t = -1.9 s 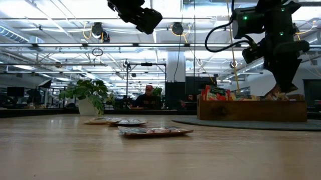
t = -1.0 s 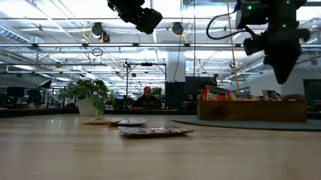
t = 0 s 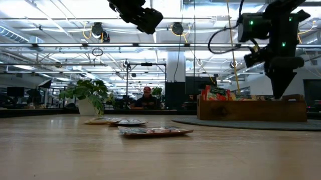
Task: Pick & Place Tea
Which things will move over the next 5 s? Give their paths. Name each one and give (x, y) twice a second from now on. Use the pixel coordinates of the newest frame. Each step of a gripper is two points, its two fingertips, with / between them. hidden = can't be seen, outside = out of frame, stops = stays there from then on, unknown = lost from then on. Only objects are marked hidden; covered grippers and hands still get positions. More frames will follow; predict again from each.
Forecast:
yellow-brown tea packet: (103, 121) (103, 121) (103, 121) (103, 121) (94, 121) (81, 122) (88, 117) (116, 95) (145, 72) (157, 55) (162, 50)
robot's left gripper: (145, 26)/(155, 32) (161, 27)/(166, 26) (123, 53)/(126, 49) (103, 106)/(117, 101) (93, 122)/(114, 120) (75, 124)/(97, 126) (78, 131)/(87, 133) (94, 123)/(94, 123) (143, 80)/(143, 80) (156, 57)/(156, 58) (163, 52)/(163, 52)
robot's right gripper: (277, 100)/(277, 100) (227, 42)/(227, 42) (217, 28)/(217, 28) (217, 24)/(217, 24) (217, 26)/(217, 26) (217, 26)/(217, 26) (217, 26)/(217, 26) (217, 26)/(217, 26) (212, 35)/(212, 35) (196, 44)/(196, 49) (173, 43)/(172, 52)

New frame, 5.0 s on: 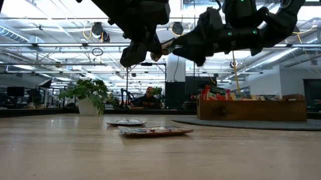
yellow-brown tea packet: (162, 50) (164, 49) (165, 47) (171, 46) (193, 54) (228, 69) (264, 84) (279, 92) (275, 94) (272, 100) (271, 101)
robot's left gripper: (163, 52)/(163, 52) (164, 51)/(164, 51) (165, 48)/(165, 50) (158, 28)/(168, 34) (149, 4)/outside (143, 27)/(147, 23) (146, 22)/(149, 16) stops
robot's right gripper: (173, 43)/(172, 52) (169, 40)/(168, 47) (169, 46)/(169, 46) (170, 51)/(170, 51) (203, 39)/(203, 39) (267, 63)/(267, 63) (275, 80)/(275, 80) (279, 88)/(279, 88) (272, 87)/(272, 87) (265, 85)/(264, 83) (287, 93)/(287, 93)

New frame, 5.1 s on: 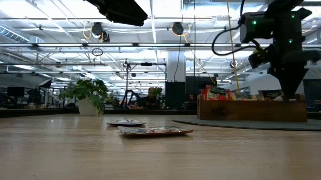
glossy orange-brown tea packet: (126, 123) (126, 123) (126, 123) (126, 123) (126, 123) (130, 122) (134, 123) (130, 123) (123, 123) (124, 123) (126, 123)
robot's left gripper: (146, 23)/(149, 17) (146, 22)/(149, 17) (145, 24)/(149, 17) (132, 63)/(125, 59) (126, 107)/(116, 109) (130, 128)/(118, 130) (135, 131)/(131, 132) (139, 113)/(129, 117) (140, 105)/(122, 118) (135, 108)/(164, 99) (118, 124)/(148, 117)
robot's right gripper: (288, 98)/(288, 98) (278, 99)/(278, 99) (250, 72)/(250, 72) (221, 10)/(220, 10) (219, 16)/(217, 18) (219, 18)/(218, 20) (219, 19)/(218, 21) (219, 19)/(218, 21) (219, 18)/(218, 20) (219, 18)/(218, 20) (219, 15)/(218, 17)

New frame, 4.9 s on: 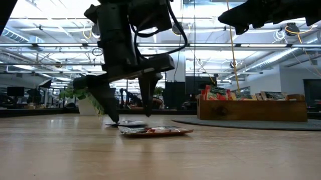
glossy orange-brown tea packet: (126, 123) (125, 123) (142, 124) (138, 128) (128, 129) (141, 127) (99, 125) (81, 125) (82, 123) (127, 80) (162, 51)
red foil tea packet: (155, 131) (155, 131) (156, 131) (160, 132) (162, 132) stops
robot's left gripper: (117, 122)/(146, 117) (107, 141)/(136, 140) (121, 140)/(127, 140) (114, 136)/(148, 124) (89, 150)/(138, 144) (108, 149)/(147, 145) (81, 141)/(113, 149) (69, 137)/(93, 149) (76, 145)/(81, 146) (113, 113)/(114, 113) (154, 55)/(154, 55)

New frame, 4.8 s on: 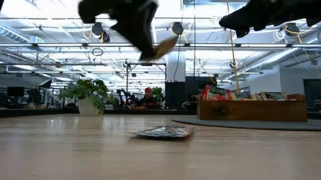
glossy orange-brown tea packet: (160, 49) (167, 53) (175, 57) (181, 57) (189, 57) (193, 42) (215, 55) (236, 65) (255, 66) (274, 66) (276, 88)
robot's left gripper: (152, 60)/(152, 60) (153, 55)/(153, 55) (164, 58)/(163, 58) (170, 58)/(170, 58) (176, 57)/(176, 57) (179, 22)/(179, 36) (137, 27)/(144, 35) (113, 45)/(122, 50) (114, 47)/(121, 53) (113, 49)/(121, 55) (113, 50)/(121, 56)
robot's right gripper: (220, 20)/(219, 22) (215, 32)/(213, 35) (191, 46)/(186, 57) (178, 41)/(172, 55) (177, 52)/(177, 53) (176, 35)/(176, 35) (203, 44)/(203, 44) (233, 64)/(233, 64) (245, 19)/(245, 19) (263, 59)/(263, 59) (267, 81)/(267, 81)

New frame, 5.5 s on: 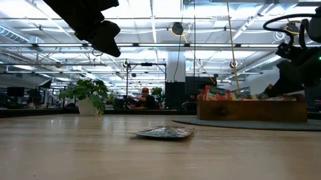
red foil tea packet: (164, 132) (164, 132) (164, 132) (164, 132) (164, 132) (164, 132) (164, 132) (164, 132) (168, 133) stops
robot's left gripper: (113, 51)/(121, 56) (114, 51)/(122, 56) (114, 51)/(122, 56) (114, 52)/(122, 57) (115, 56)/(122, 61) (148, 58)/(151, 52) (158, 106)/(173, 92) (146, 122)/(170, 119) (150, 132)/(178, 130) (118, 148)/(131, 153) (130, 116)/(130, 116)
robot's right gripper: (266, 93)/(266, 93) (258, 80)/(263, 82) (257, 67)/(257, 67) (273, 93)/(273, 93) (266, 94)/(266, 94) (238, 67)/(239, 68) (236, 63)/(236, 63) (234, 59)/(234, 59) stops

